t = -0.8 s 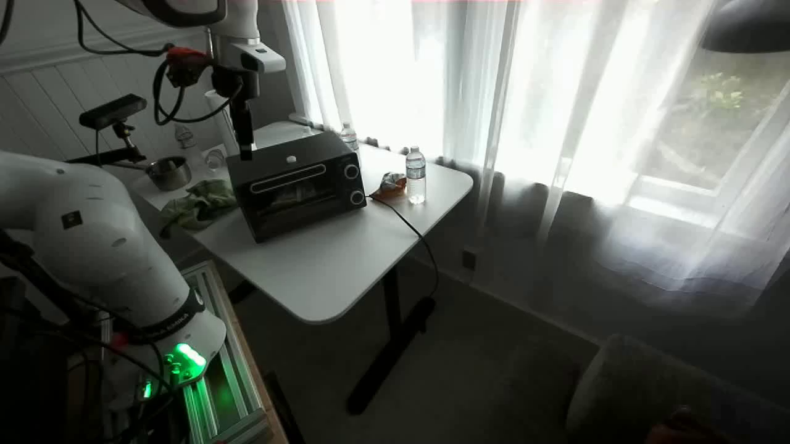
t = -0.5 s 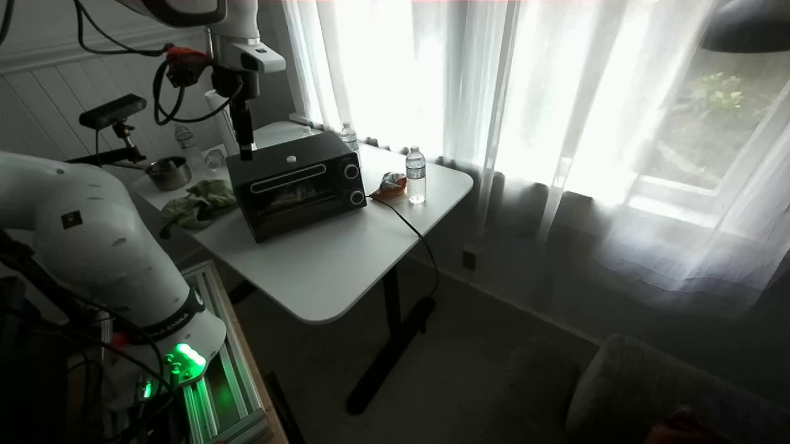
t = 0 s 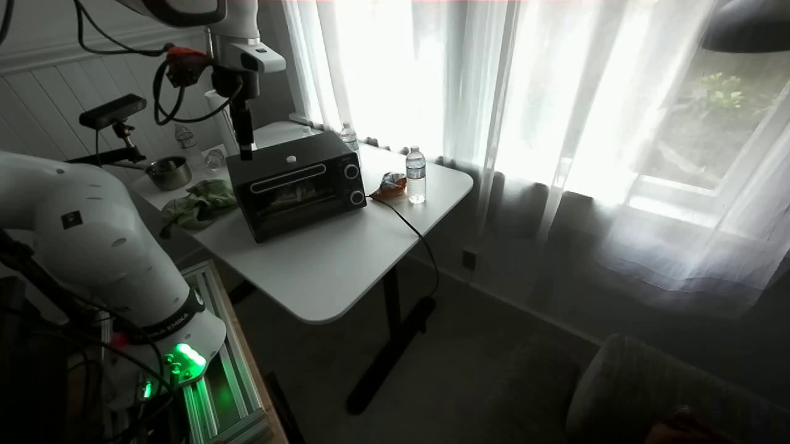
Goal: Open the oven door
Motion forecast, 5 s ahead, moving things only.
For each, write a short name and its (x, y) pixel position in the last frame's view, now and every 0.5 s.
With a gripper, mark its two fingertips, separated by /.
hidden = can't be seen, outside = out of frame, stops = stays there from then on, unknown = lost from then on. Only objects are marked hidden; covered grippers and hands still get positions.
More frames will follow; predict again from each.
glass toaster oven door: (294, 197) (294, 197) (294, 197) (294, 197) (294, 197) (294, 197) (294, 197) (294, 198) (296, 202) (299, 210) (304, 224)
gripper: (248, 159)/(244, 143) (256, 162)/(253, 146) (283, 167)/(281, 151) (307, 173)/(302, 159) (314, 176)/(307, 162) (314, 177)/(307, 163) (309, 184)/(303, 170) (308, 192)/(303, 177) (312, 201)/(307, 182) (320, 221)/(311, 197) (324, 240)/(313, 214)

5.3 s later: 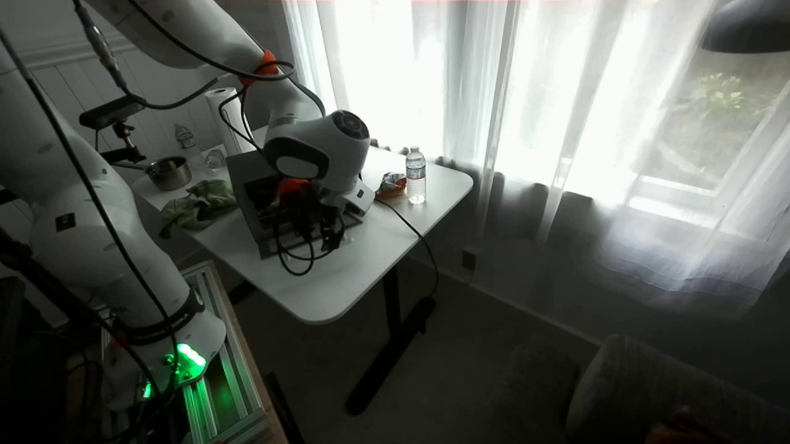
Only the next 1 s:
gripper: (325, 249)/(314, 222) (326, 259)/(316, 231) (324, 228)/(316, 204)

